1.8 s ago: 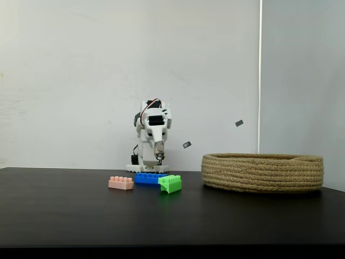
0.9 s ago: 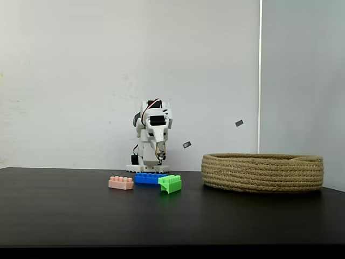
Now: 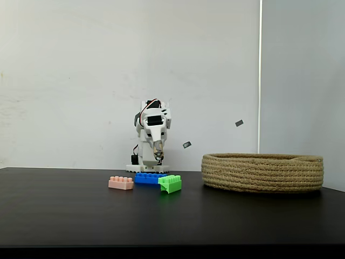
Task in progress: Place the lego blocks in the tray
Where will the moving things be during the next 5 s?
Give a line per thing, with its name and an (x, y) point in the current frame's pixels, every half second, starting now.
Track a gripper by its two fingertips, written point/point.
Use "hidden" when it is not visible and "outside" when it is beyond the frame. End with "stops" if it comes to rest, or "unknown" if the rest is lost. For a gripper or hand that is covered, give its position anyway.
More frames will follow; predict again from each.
blue lego block: (150, 179) (150, 179) (150, 179) (150, 179) (151, 179) (160, 172) (189, 156) (230, 138) hidden hidden hidden
gripper: (158, 158)/(157, 156) (155, 168)/(151, 157) (150, 175)/(142, 166) (147, 175)/(136, 164) (147, 184)/(137, 179) (152, 184)/(151, 182) (179, 139)/(178, 135) (222, 140)/(221, 135) (222, 147)/(217, 132) (170, 147)/(159, 132) (143, 170)/(121, 162)

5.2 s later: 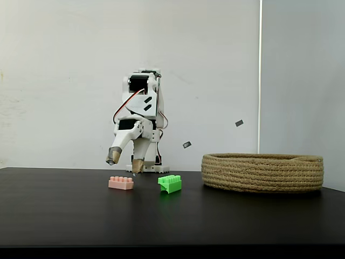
pink lego block: (121, 183) (121, 183) (125, 182) (143, 155) (198, 140) (232, 156) hidden hidden hidden hidden hidden
gripper: (138, 179)/(113, 173) (134, 193)/(108, 187) (132, 196)/(129, 195) (146, 170)/(142, 169) (209, 120)/(207, 116) (226, 132)/(221, 116) (180, 128)/(184, 99) (148, 162)/(163, 144) (147, 184)/(162, 172) (147, 191)/(161, 183) (148, 192)/(160, 185)

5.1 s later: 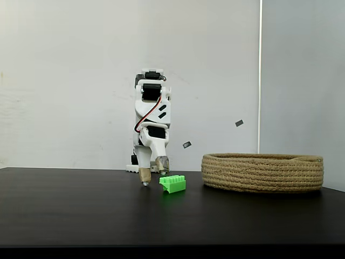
green lego block: (172, 184) (173, 184) (174, 184) (172, 183) (178, 167) (200, 132) (226, 114) (262, 155) hidden hidden hidden
gripper: (146, 190)/(161, 181) (177, 178)/(192, 160) (180, 190)/(196, 175) (161, 195)/(174, 181) (165, 199)/(169, 196) (172, 149)/(172, 146) (223, 119)/(222, 112) (200, 129)/(191, 116) (160, 158)/(160, 158) (153, 166)/(153, 166) (152, 166)/(152, 166)

